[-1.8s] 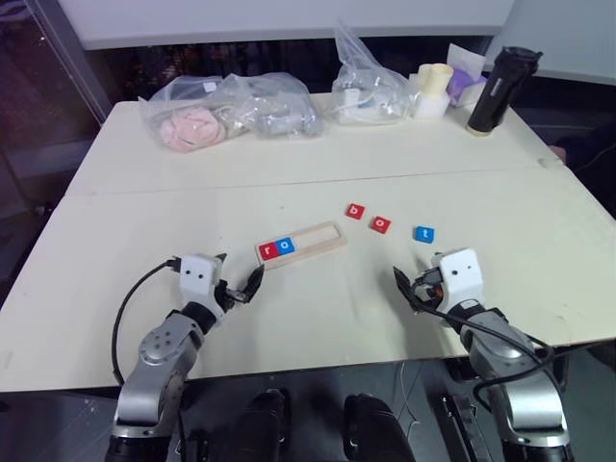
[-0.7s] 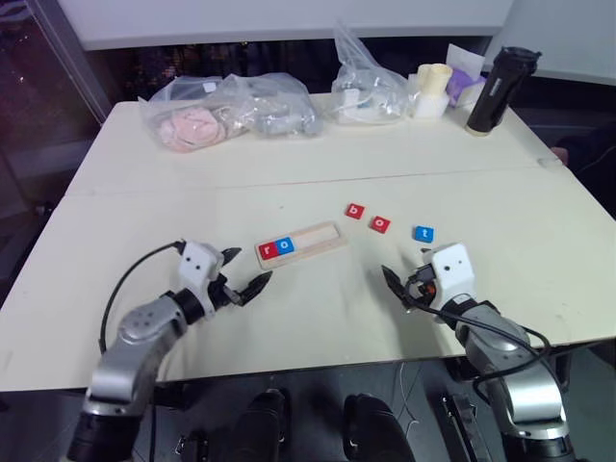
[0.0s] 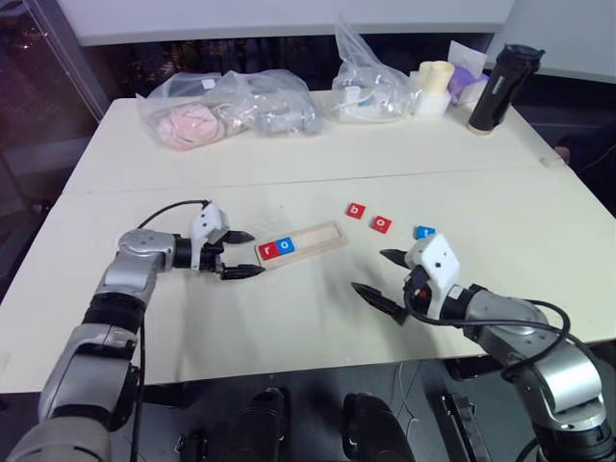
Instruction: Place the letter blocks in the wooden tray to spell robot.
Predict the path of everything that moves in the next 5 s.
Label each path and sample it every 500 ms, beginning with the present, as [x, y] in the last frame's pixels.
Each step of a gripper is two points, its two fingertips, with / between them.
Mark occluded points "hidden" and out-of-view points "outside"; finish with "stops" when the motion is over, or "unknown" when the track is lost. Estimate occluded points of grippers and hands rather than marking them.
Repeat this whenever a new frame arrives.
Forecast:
wooden tray: [301, 245] [301, 245] [302, 246] [305, 247] [315, 260] [333, 287] [342, 301] [341, 300] [331, 300] stops
red r block: [269, 251] [269, 251] [271, 251] [273, 252] [282, 263] [298, 286] [306, 298] [305, 298] [295, 300] stops
blue o block: [285, 246] [286, 246] [287, 246] [290, 247] [299, 259] [318, 284] [326, 297] [325, 296] [315, 298] stops
red b block: [355, 211] [356, 211] [357, 212] [358, 214] [359, 214] [359, 215] [359, 215] [358, 215] [347, 214] [343, 213] hidden
left gripper: [255, 238]/[266, 269] [260, 239]/[270, 271] [264, 240]/[274, 271] [266, 241]/[276, 271] [276, 252]/[283, 283] [294, 273]/[296, 308] [303, 284]/[304, 321] [301, 281]/[303, 322] [272, 286]/[276, 330] [248, 273]/[259, 314] [244, 263]/[260, 300]
right gripper: [350, 282]/[379, 251] [351, 283]/[380, 252] [351, 283]/[381, 253] [350, 282]/[380, 253] [351, 282]/[381, 252] [356, 281]/[386, 250] [359, 282]/[388, 251] [357, 281]/[385, 250] [348, 261]/[377, 231] [332, 224]/[361, 202] [323, 209]/[356, 197]

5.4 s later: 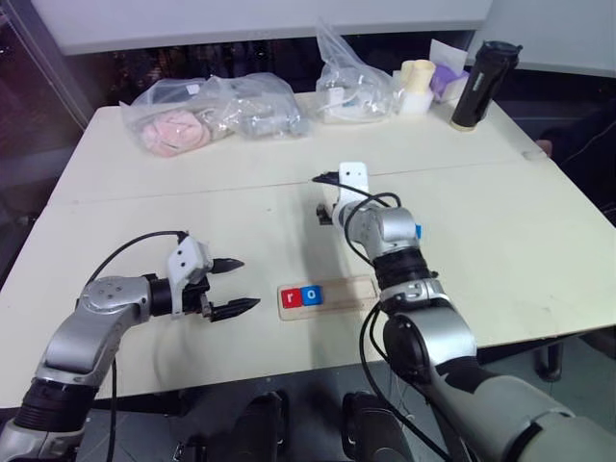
red b block: hidden hidden hidden hidden [413, 278] [413, 284] [413, 290] [410, 290] [405, 290] [374, 287] [347, 290]
left gripper: [244, 264]/[261, 300] [245, 262]/[262, 298] [247, 259]/[265, 295] [251, 267]/[266, 305] [257, 270]/[268, 311] [261, 259]/[271, 302] [266, 248]/[273, 294] [265, 255]/[270, 302] [264, 261]/[268, 309] [265, 264]/[268, 312] [266, 268]/[269, 317]
right gripper: [321, 211]/[360, 206] [325, 213]/[356, 208] [330, 218]/[345, 208] [375, 249]/[392, 240] [405, 284]/[422, 272] [413, 299]/[421, 271] [421, 314]/[420, 269] [412, 309]/[411, 275] [405, 299]/[405, 278] [376, 297]/[376, 275] [350, 301]/[348, 278]

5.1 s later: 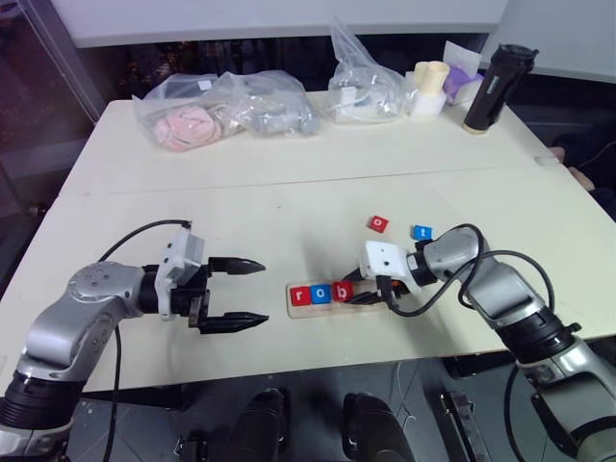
red r block: [300, 295] [300, 295] [300, 295] [299, 295] [299, 295] [299, 295] [301, 284] [301, 284] [301, 284] [298, 284] [292, 285]
red b block: [342, 291] [341, 290] [340, 290] [340, 290] [340, 290] [341, 290] [340, 296] [340, 296] [339, 296] [336, 296] [330, 296]
right gripper: [345, 301]/[343, 279] [343, 292]/[343, 265] [341, 281]/[344, 247] [339, 269]/[345, 229] [330, 281]/[336, 239] [332, 272]/[337, 232] [333, 282]/[337, 242] [338, 244]/[350, 206] [352, 235]/[369, 203] [359, 227]/[379, 205] [361, 223]/[377, 213]

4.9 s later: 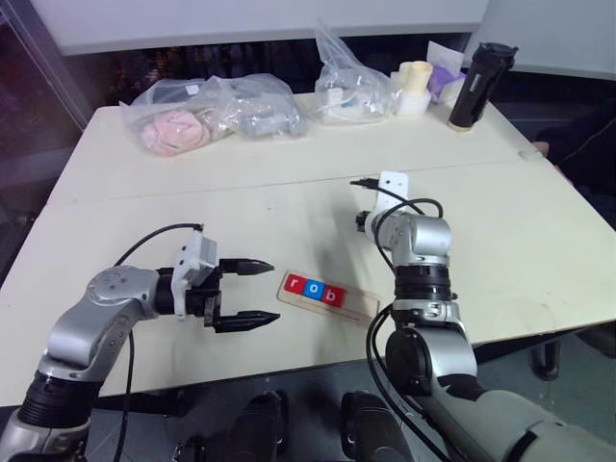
red o block: hidden [421, 254] [422, 264] [423, 281] [414, 281] [403, 278] [383, 280] [374, 292] [367, 301] [363, 305] [363, 305]
right gripper: [360, 222]/[383, 211] [395, 247]/[413, 237] [412, 274]/[427, 252] [413, 298]/[423, 258] [412, 298]/[415, 259] [401, 292]/[403, 263] [380, 291]/[384, 269] [370, 302]/[377, 281] [362, 312]/[371, 290] [356, 321]/[369, 284] [356, 320]/[369, 277]

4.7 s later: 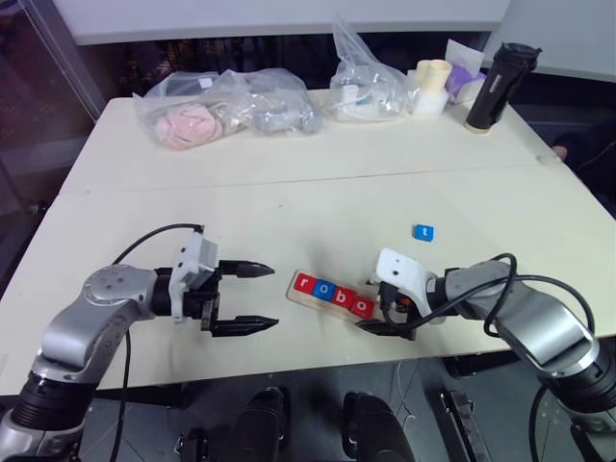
red b block: [344, 296] [344, 296] [344, 296] [344, 295] [345, 295] [344, 295] [343, 295] [338, 294] [337, 293] [334, 293] [331, 292]
red o block: [362, 307] [363, 304] [365, 302] [366, 300] [366, 299] [365, 299] [362, 299] [357, 299] [356, 299] [353, 298] [350, 297]
right gripper: [354, 324]/[368, 281] [358, 317]/[369, 274] [358, 312]/[368, 270] [358, 309]/[366, 266] [363, 309]/[369, 266] [380, 304]/[388, 263] [373, 304]/[382, 264] [372, 291]/[383, 252] [398, 233]/[420, 207] [399, 232]/[425, 214] [401, 231]/[429, 222]

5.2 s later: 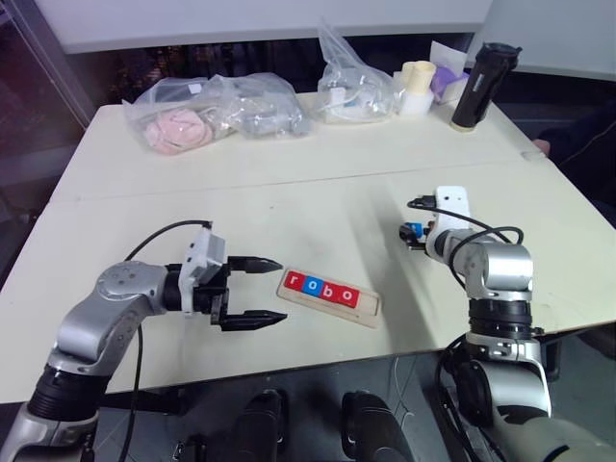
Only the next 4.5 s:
blue t block: [413, 230] [422, 240] [430, 255] [428, 278] [430, 294] [429, 293] [425, 296] [395, 298] [382, 300] [378, 304]
right gripper: [401, 231]/[430, 225] [413, 244]/[433, 236] [421, 260]/[439, 249] [416, 283]/[436, 262] [417, 309]/[435, 270] [432, 311]/[428, 272] [423, 309]/[419, 284] [392, 310]/[394, 286] [377, 310]/[384, 288] [371, 314]/[379, 293]

